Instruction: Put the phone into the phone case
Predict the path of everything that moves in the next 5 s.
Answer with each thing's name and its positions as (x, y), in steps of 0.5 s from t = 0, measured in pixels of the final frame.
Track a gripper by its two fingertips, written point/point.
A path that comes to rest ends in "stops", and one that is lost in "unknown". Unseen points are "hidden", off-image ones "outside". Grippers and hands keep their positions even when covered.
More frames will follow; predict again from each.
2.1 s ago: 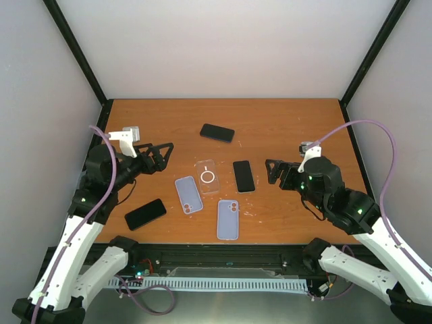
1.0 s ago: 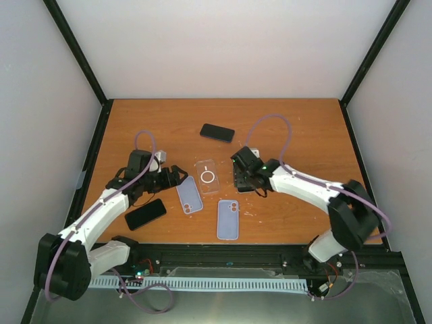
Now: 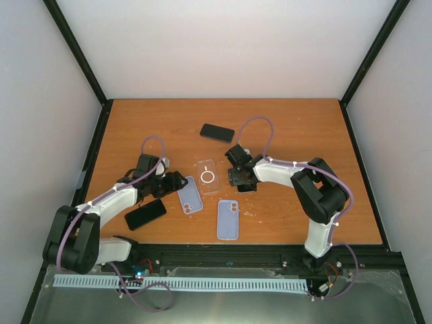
black phone with pale rim: (244, 176) (244, 176) (243, 177) (229, 181) (192, 191) (196, 196) stops
lavender phone case: (188, 195) (190, 195) (193, 196) (195, 197) stops
clear case with white ring: (207, 177) (208, 177) (211, 177) (212, 177) (212, 177) (215, 176) stops
robot's left gripper: (174, 188)/(187, 182) (177, 191)/(189, 185) (184, 192)/(194, 186) (173, 183)/(187, 174) (151, 171)/(169, 161) (154, 174)/(171, 166) (164, 183)/(176, 176) (173, 190)/(183, 185) (181, 195)/(187, 191) (188, 195)/(190, 193) (189, 193)/(194, 191)
robot's right gripper: (234, 179)/(252, 175) (234, 178)/(253, 175) (235, 177)/(251, 175) (219, 180)/(236, 180) (181, 189)/(198, 190) (185, 194)/(201, 194) (187, 192)/(206, 194) (200, 195)/(212, 196) (201, 196)/(210, 197) stops

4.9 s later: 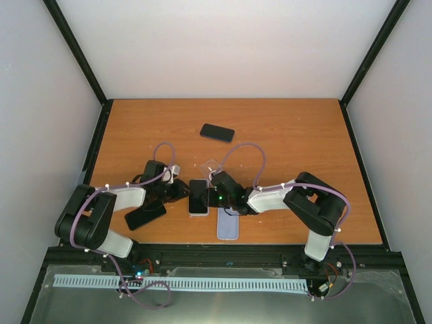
black phone with pale rim: (198, 197) (198, 197) (197, 197) (194, 196) (192, 195) (192, 196) (192, 197) (194, 196) (201, 187) stops
lavender phone case: (198, 198) (198, 198) (197, 197) (195, 196) (193, 196) (193, 196) (193, 197) (196, 196) (202, 188) stops
robot's left gripper: (189, 193)/(193, 191) (188, 191)/(192, 190) (190, 192)/(192, 191) (187, 194)/(192, 191) (184, 196)/(189, 193) (184, 196)/(190, 193) (185, 197)/(190, 194) (184, 194)/(193, 189) (185, 173)/(194, 171) (190, 174)/(190, 176) (190, 173)/(190, 174)
robot's right gripper: (200, 197)/(208, 197) (200, 196)/(208, 197) (200, 196)/(208, 197) (197, 195)/(205, 197) (192, 189)/(199, 193) (192, 191)/(198, 194) (195, 195)/(198, 197) (198, 194)/(199, 195) (207, 186)/(208, 186) stops

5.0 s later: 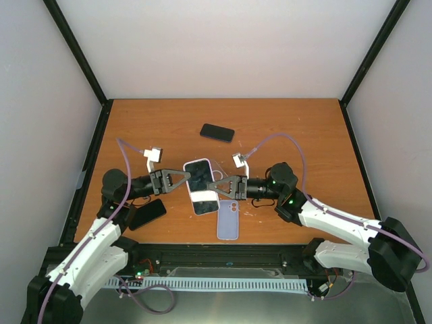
black phone with pale rim: (201, 187) (203, 186) (205, 172) (203, 168) (205, 168) (209, 163) (209, 162) (210, 164) (209, 169) (207, 177) (206, 179)
lavender phone case: (201, 187) (203, 186) (205, 172) (203, 168) (205, 168) (209, 163) (209, 162) (210, 164) (209, 169) (207, 177) (206, 179)
robot's right gripper: (210, 186)/(210, 186) (210, 184)/(210, 184) (213, 172)/(213, 172) (211, 169)/(211, 170) (211, 170)/(212, 171) (216, 162)/(216, 163) (215, 161)/(216, 162) (215, 164)/(216, 166) (215, 171)/(215, 172) (212, 178)/(213, 179) (213, 181)/(216, 182)

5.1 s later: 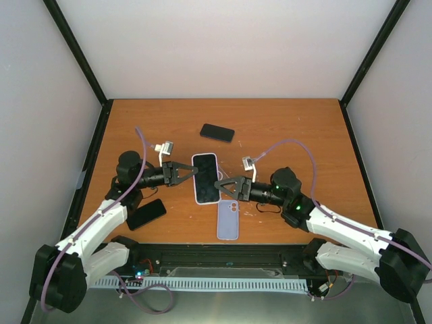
black phone with pale rim: (206, 178) (206, 176) (206, 175) (205, 177) (206, 179) (207, 176) (209, 170) (211, 165) (212, 166) (233, 169) (264, 173)
lavender phone case: (206, 178) (206, 176) (206, 175) (205, 177) (206, 179) (207, 176) (209, 170) (211, 165) (212, 166) (233, 169) (264, 173)
robot's left gripper: (197, 170)/(197, 170) (196, 166)/(196, 166) (195, 167)/(196, 167) (195, 168)/(196, 168) (196, 171)/(196, 171) (197, 172)/(198, 170) (196, 177)/(198, 174) (198, 180)/(199, 177) (198, 178)/(199, 178) (191, 178)/(201, 171) (181, 179)/(196, 170)
robot's right gripper: (215, 184)/(219, 185) (216, 188)/(219, 190) (218, 191)/(218, 192) (217, 191)/(218, 192) (213, 183)/(216, 185) (211, 178)/(212, 179) (216, 168)/(217, 169) (216, 166)/(217, 167) (216, 166)/(217, 167) (232, 170)/(233, 170) (269, 177)/(271, 178)

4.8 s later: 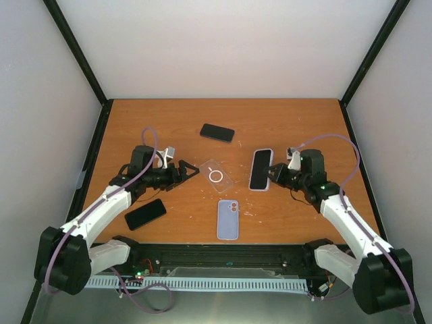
black phone with pale rim: (261, 169) (271, 181) (274, 186) stops
lavender phone case: (261, 169) (271, 181) (274, 186) stops
all-black phone: (145, 214) (145, 214) (145, 214) (145, 214) (145, 214) (146, 214) (151, 213) (161, 210) (167, 205) (171, 200) (174, 201)
robot's left gripper: (185, 179)/(198, 171) (175, 178)/(190, 167) (160, 190)/(175, 174) (135, 203)/(145, 180) (117, 217)/(125, 193) (122, 222)/(129, 198) (130, 223)/(135, 198) (147, 225)/(153, 202) (166, 211)/(178, 191) (165, 189)/(185, 179) (162, 194)/(185, 188)
robot's right gripper: (265, 170)/(267, 171) (275, 181)/(276, 182) (277, 181)/(285, 187) (277, 171)/(294, 184) (273, 173)/(289, 185) (276, 190)/(277, 191) (280, 194)/(280, 194) (275, 192)/(277, 194) (273, 185)/(277, 188) stops

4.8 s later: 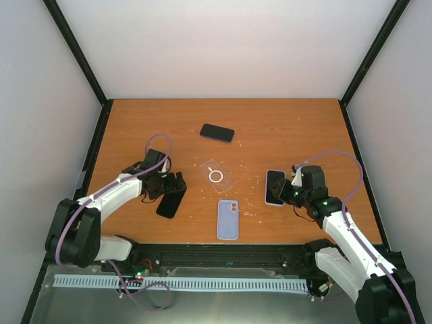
clear case with white ring: (216, 176) (216, 176) (216, 176) (216, 176) (216, 176) (215, 176) (213, 177) (204, 180) (201, 182) stops
all-black phone: (171, 200) (178, 201) (183, 201) (183, 201) (183, 201) (183, 199) (180, 194) (182, 189) (190, 183) (197, 181) (200, 178)
robot's left gripper: (163, 192)/(185, 185) (165, 197)/(186, 191) (174, 199)/(194, 197) (174, 199)/(194, 198) (175, 197)/(196, 199) (177, 196)/(195, 197) (172, 190)/(190, 189) (171, 187)/(189, 185) (184, 177)/(200, 176) (192, 175)/(207, 176) (195, 172)/(210, 175)
robot's right gripper: (270, 186)/(274, 188) (269, 186)/(274, 188) (268, 186)/(273, 188) (266, 187)/(271, 190) (260, 187)/(269, 190) (244, 177)/(253, 179) (222, 174)/(229, 175) (203, 188)/(210, 188) (215, 188)/(230, 188) (221, 182)/(240, 183) (223, 181)/(242, 183)

